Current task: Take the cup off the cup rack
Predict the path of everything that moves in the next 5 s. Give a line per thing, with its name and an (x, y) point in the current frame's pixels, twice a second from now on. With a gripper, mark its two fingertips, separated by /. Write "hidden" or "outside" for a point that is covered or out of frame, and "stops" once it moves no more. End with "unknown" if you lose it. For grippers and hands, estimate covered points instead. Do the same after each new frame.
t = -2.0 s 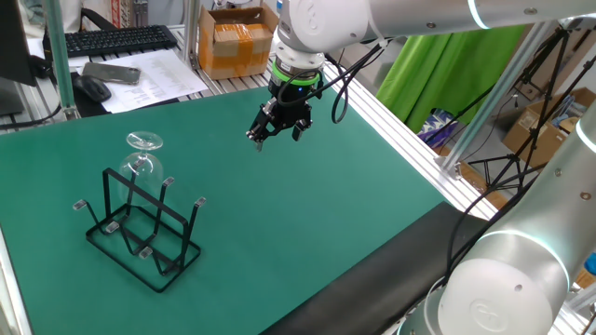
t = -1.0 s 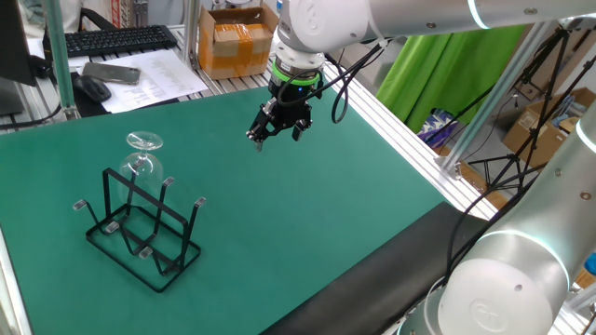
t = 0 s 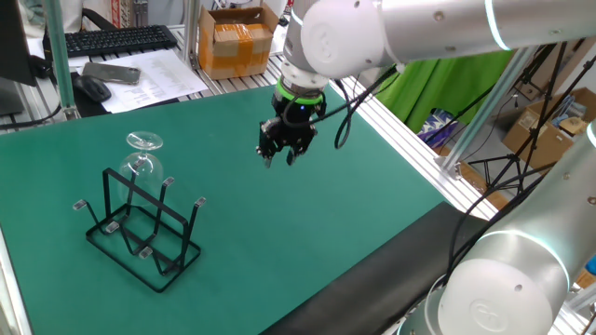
gripper: (266, 165)/(287, 163) (268, 171)/(273, 171) (263, 179)/(263, 179) (257, 189)/(257, 189) (249, 196)/(249, 196) (238, 188)/(238, 188) (226, 180)/(226, 180) (213, 171)/(213, 171) (207, 163)/(207, 163) stops

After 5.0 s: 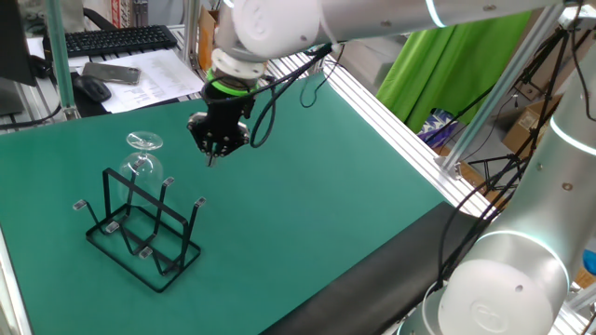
gripper: (208, 164)/(208, 164) (208, 164)/(208, 164) (209, 164)/(209, 164) (208, 164)/(208, 164) (206, 165)/(207, 165) (195, 166)/(215, 169) (186, 164)/(213, 173) (174, 158)/(200, 169) (170, 155)/(197, 166) (160, 152)/(186, 163) (156, 146)/(181, 157)

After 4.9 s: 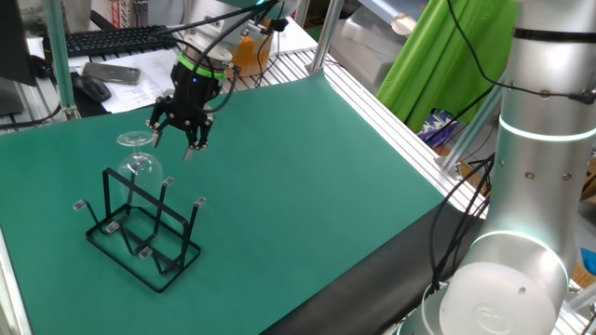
gripper: (156, 147)/(182, 158) (155, 145)/(180, 157) (150, 146)/(174, 160) (142, 150)/(166, 164) (141, 150)/(165, 164) (136, 154)/(161, 168) (134, 157)/(158, 170) (132, 158)/(156, 171) (128, 163)/(153, 176) (127, 164)/(150, 175) (128, 165)/(148, 175)

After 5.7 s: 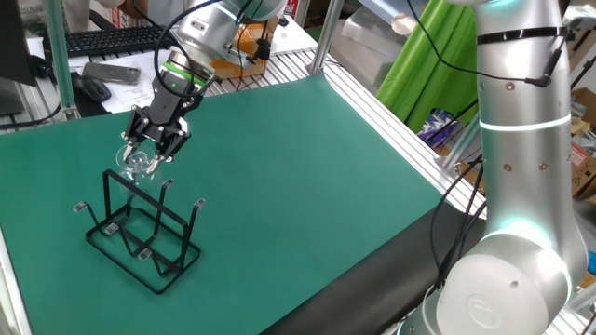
gripper: (127, 163)/(147, 174) (127, 163)/(147, 174) (127, 163)/(147, 174) (128, 164)/(144, 172) (134, 166)/(135, 166) (136, 168)/(136, 168) (127, 167)/(142, 173) (118, 171)/(136, 178) (119, 173)/(133, 180) (122, 175)/(129, 178) (125, 173)/(130, 176)

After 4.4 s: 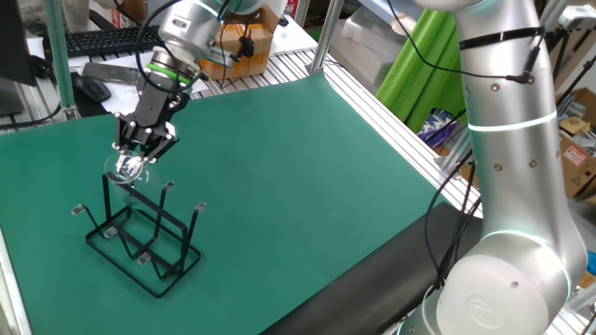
clear wine glass: (133, 180) (136, 178) (137, 175) (137, 171) (138, 167) (146, 161) stops
black wire cup rack: (143, 235) (144, 234) (145, 232) (146, 230) (146, 229) (150, 221) (153, 215) (153, 214) (151, 215) stops
gripper: (122, 175)/(129, 178) (124, 173)/(130, 176) (125, 171)/(130, 173) (127, 165)/(132, 167) (128, 163)/(134, 165) (136, 157)/(142, 158) (142, 154)/(147, 155) (143, 152)/(148, 153) (143, 156)/(148, 157) stops

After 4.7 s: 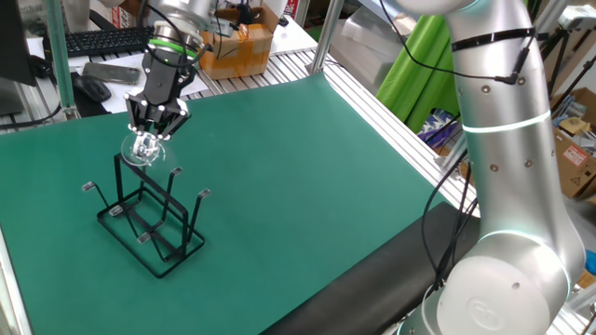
clear wine glass: (151, 160) (150, 158) (149, 156) (149, 153) (152, 147) (155, 140) (157, 131) (158, 125) (173, 122) (187, 119) (191, 118)
gripper: (141, 156)/(145, 158) (139, 156)/(143, 157) (138, 151)/(143, 152) (139, 152)/(144, 153) (141, 143)/(146, 145) (147, 137)/(152, 138) (145, 123)/(150, 124) (155, 124)/(160, 124) (173, 125)/(178, 126) (183, 120)/(188, 120) (191, 124)/(196, 124)

